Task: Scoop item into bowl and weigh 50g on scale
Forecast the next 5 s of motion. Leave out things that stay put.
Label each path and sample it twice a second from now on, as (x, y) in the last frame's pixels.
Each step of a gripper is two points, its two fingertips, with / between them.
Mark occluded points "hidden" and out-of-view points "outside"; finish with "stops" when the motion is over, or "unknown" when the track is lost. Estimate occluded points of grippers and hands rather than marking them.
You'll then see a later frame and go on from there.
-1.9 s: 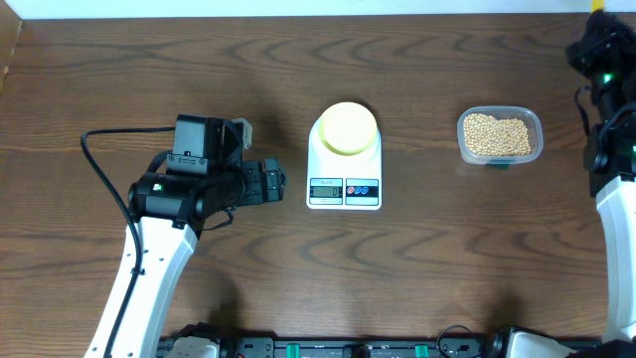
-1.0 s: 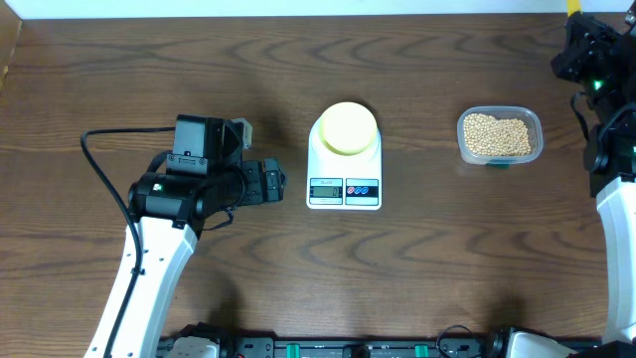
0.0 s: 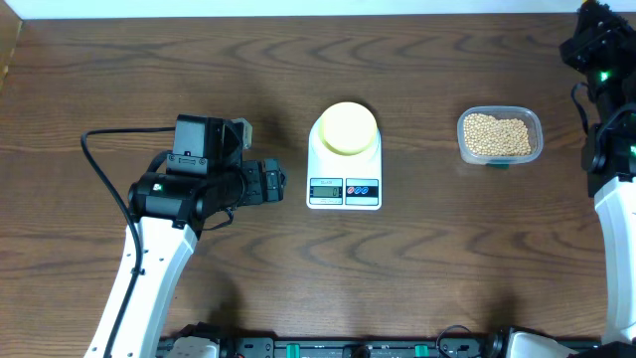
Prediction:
robot's left gripper: (241, 180)/(285, 177) (241, 180)/(285, 177) (243, 168)/(287, 166) (285, 169)/(328, 184) (263, 162)/(310, 174) (275, 156)/(318, 170) (284, 156)/(326, 173) (281, 155)/(323, 172) (285, 156)/(325, 176) (291, 157)/(330, 181) (290, 157)/(329, 181)
robot's right gripper: (591, 5)/(591, 5) (583, 5)/(583, 5) (581, 4)/(581, 4) (582, 1)/(582, 1) (573, 2)/(573, 2) (571, 3)/(571, 3) (570, 3)/(570, 3) (570, 3)/(570, 3) (572, 2)/(572, 2) outside (571, 2)/(571, 2)

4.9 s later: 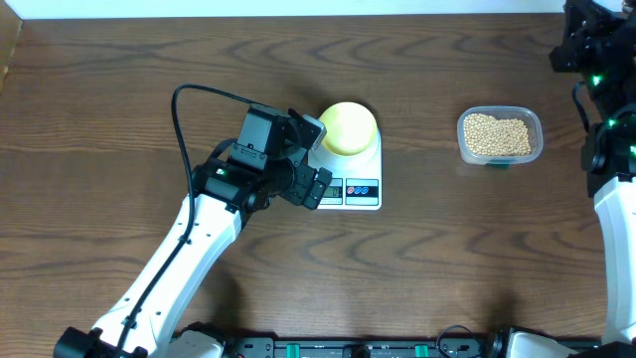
yellow plastic scoop: hidden (542, 2) (551, 2) (575, 38) (531, 114) (520, 124) (514, 129) (509, 132) (504, 133) (499, 133) (498, 131)
robot's right gripper: outside (545, 16)/(545, 16) (563, 25)/(563, 25) (576, 72)/(576, 72) (540, 134)/(540, 134) (531, 141)/(531, 141) (525, 146)/(525, 146) (514, 153)/(514, 153) (511, 153)/(511, 153) (504, 152)/(504, 152) (500, 154)/(500, 154)

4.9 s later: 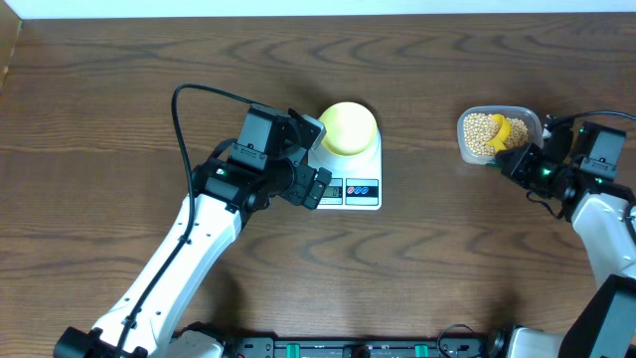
yellow plastic scoop: (498, 131) (501, 130) (506, 129) (509, 126) (501, 120) (487, 116) (440, 108) (392, 101) (365, 107) (359, 108) (354, 109)
robot's right gripper: (499, 155)/(499, 155) (505, 153)/(505, 153) (518, 152)/(518, 152) (526, 150)/(526, 150) (521, 148)/(521, 148) (519, 147)/(519, 147) (463, 129)/(463, 129) (413, 125)/(413, 125) (386, 133)/(386, 133) (376, 135)/(376, 135) (372, 139)/(372, 139)

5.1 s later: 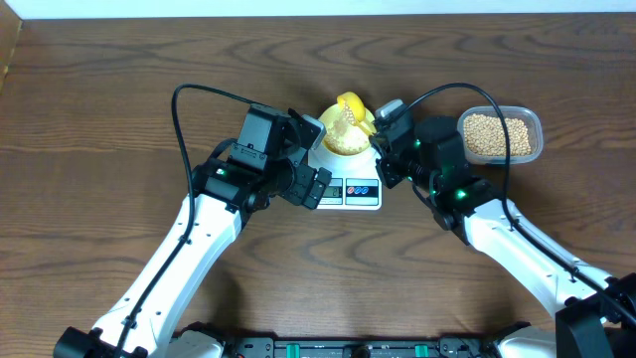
yellow plastic scoop: (353, 109) (358, 105) (359, 100) (457, 98) (508, 114) (502, 131) (490, 133) (496, 133) (501, 127) (503, 116) (504, 106)
robot's right gripper: (373, 138)/(373, 138) (378, 134)/(378, 134) (377, 131)/(377, 131) (462, 109)/(462, 109) (512, 145)/(512, 145) (502, 156)/(502, 156) (483, 156)/(483, 156) (497, 154)/(497, 154) (522, 152)/(522, 152) (529, 150)/(529, 150) (523, 135)/(523, 135)

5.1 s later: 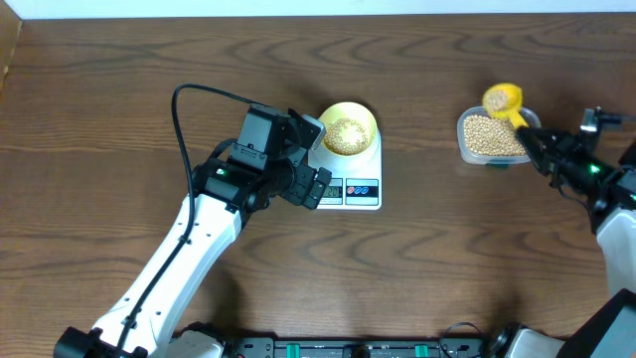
yellow plastic scoop: (505, 103) (460, 80) (417, 74) (370, 91) (354, 108) stops
robot's right gripper: (516, 129)/(516, 129) (465, 103)/(465, 103) (431, 100)/(431, 100) (384, 118)/(384, 118) (373, 136)/(373, 136) (375, 134)/(375, 134) (376, 139)/(376, 139) stops

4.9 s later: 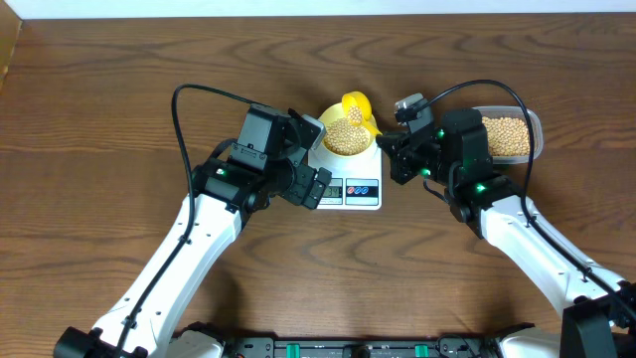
yellow plastic scoop: (359, 110) (359, 110) (358, 115) (359, 115) (358, 116) (356, 113) (356, 107) (385, 69) (502, 103) (496, 117) (490, 130)
robot's right gripper: (379, 138)/(379, 138) (379, 138)/(379, 138) (380, 142)/(380, 142) (383, 141)/(383, 141) (382, 142)/(382, 142) (382, 142)/(382, 142) (382, 131)/(382, 131) (410, 102)/(410, 102) (504, 136)/(504, 136) (506, 152)/(506, 152) (490, 156)/(490, 156)

